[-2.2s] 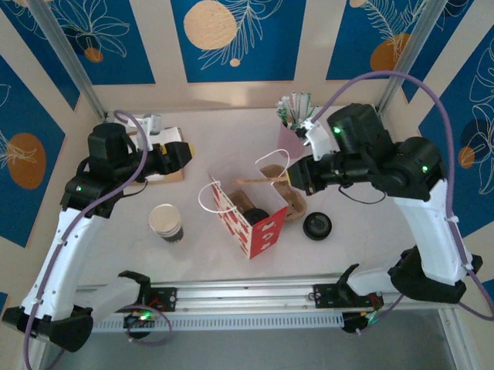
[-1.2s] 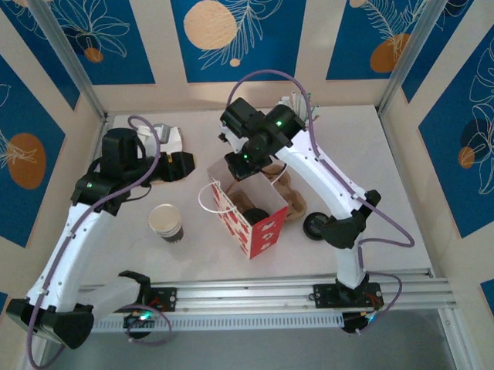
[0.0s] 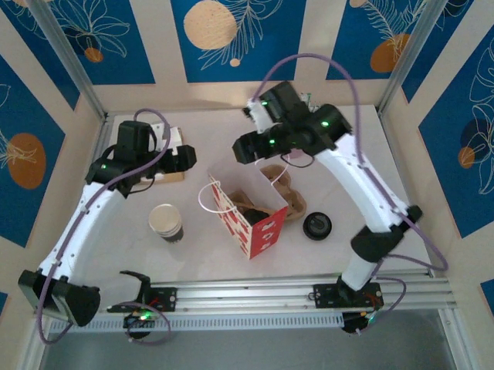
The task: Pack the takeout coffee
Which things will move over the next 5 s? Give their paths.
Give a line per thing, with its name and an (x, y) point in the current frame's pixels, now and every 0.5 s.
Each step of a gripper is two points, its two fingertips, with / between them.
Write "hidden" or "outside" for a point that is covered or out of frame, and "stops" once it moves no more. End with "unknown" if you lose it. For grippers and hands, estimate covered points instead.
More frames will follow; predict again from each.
white paper napkin: (155, 154) (155, 154) (155, 154) (155, 154) (155, 154) (155, 154) (155, 154) (155, 154) (155, 154) (155, 152) (153, 142)
robot's left gripper: (167, 159)/(192, 155) (150, 143)/(170, 137) (148, 151)/(160, 147) (151, 155)/(160, 153) (154, 156)/(159, 155) (153, 156)/(161, 154) (156, 156)/(160, 156) (156, 156)/(159, 155) (156, 154)/(158, 154) (155, 147)/(155, 147) (150, 137)/(150, 137)
robot's right gripper: (238, 153)/(257, 146) (264, 124)/(290, 125) (245, 120)/(267, 123) (238, 126)/(260, 129) (238, 125)/(260, 129) (237, 125)/(259, 129) (237, 125)/(258, 129) (236, 125)/(257, 128) stops

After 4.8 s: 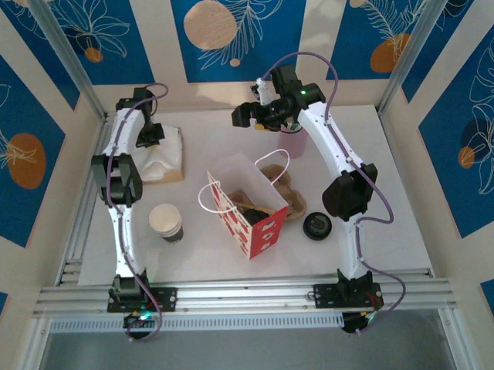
white paper napkin: (154, 150) (152, 129) (175, 103) (208, 101) (219, 100) (228, 108) (233, 113) (238, 115) (237, 112) (233, 110) (231, 109)
robot's left gripper: (154, 145)/(154, 145) (147, 127)/(147, 127) (162, 100)/(162, 100) (209, 98)/(209, 98) (214, 103)/(214, 103) (234, 110)/(234, 110) (240, 110)/(240, 110) (241, 111)/(241, 111) (232, 107)/(232, 107) (235, 100)/(235, 100) (236, 94)/(236, 94)
robot's right gripper: (233, 125)/(254, 127) (232, 125)/(254, 127) (231, 107)/(250, 113) (223, 93)/(237, 103) (229, 80)/(240, 95) (225, 83)/(238, 101) (229, 91)/(239, 103) (233, 100)/(244, 114) (243, 100)/(249, 109) (234, 109)/(239, 113) (230, 112)/(234, 113)

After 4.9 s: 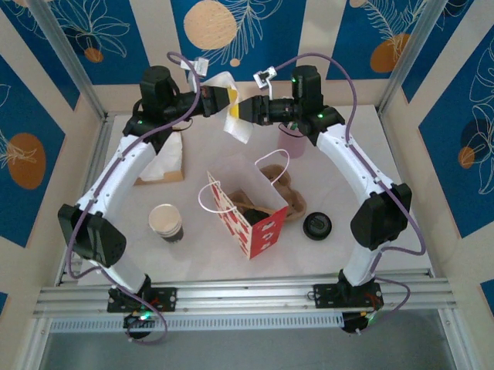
white paper napkin: (230, 107) (233, 116) (236, 137) (240, 172) (241, 187) (237, 190) (233, 193) stops
robot's left gripper: (235, 93)/(235, 93) (230, 96)/(237, 95) (191, 100)/(211, 101) (175, 136)/(199, 135) (174, 145)/(198, 143) (172, 149)/(196, 147) (184, 162)/(200, 159) (190, 164)/(205, 162) (191, 164)/(205, 162) (189, 162)/(204, 160) (180, 156)/(197, 154)
robot's right gripper: (230, 113)/(235, 114) (231, 117)/(231, 117) (233, 136)/(233, 136) (236, 176)/(237, 175) (236, 187)/(237, 187) (231, 188)/(232, 188) (228, 186)/(229, 185) (225, 188)/(226, 187) (228, 193)/(232, 192) (228, 190)/(239, 186) (227, 183)/(242, 177)

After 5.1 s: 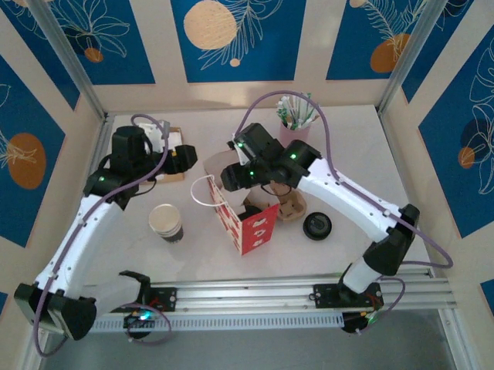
robot's left gripper: (177, 154)/(195, 152) (161, 148)/(184, 146) (161, 156)/(184, 154) (165, 164)/(186, 161) (157, 156)/(184, 152) (138, 151)/(167, 144) (133, 161)/(162, 153) (132, 161)/(160, 153) (118, 180)/(143, 169) (119, 187)/(146, 179) (123, 179)/(149, 174)
robot's right gripper: (227, 181)/(243, 175) (233, 172)/(254, 164) (239, 183)/(264, 169) (243, 185)/(268, 169) (267, 161)/(294, 152) (317, 143)/(345, 144) (322, 148)/(348, 151) (322, 152)/(349, 155) (338, 161)/(364, 169) (337, 172)/(361, 181) (326, 176)/(351, 183)

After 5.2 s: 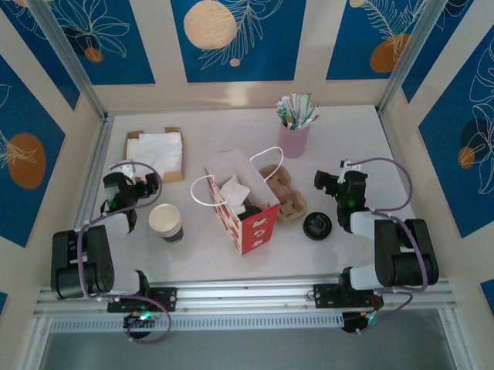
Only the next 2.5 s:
robot's left gripper: (124, 179)/(150, 174) (125, 179)/(152, 176) (137, 178)/(163, 177) (144, 178)/(170, 178) (150, 173)/(175, 176) (150, 174)/(175, 176)
robot's right gripper: (322, 172)/(347, 177) (313, 172)/(339, 172) stops

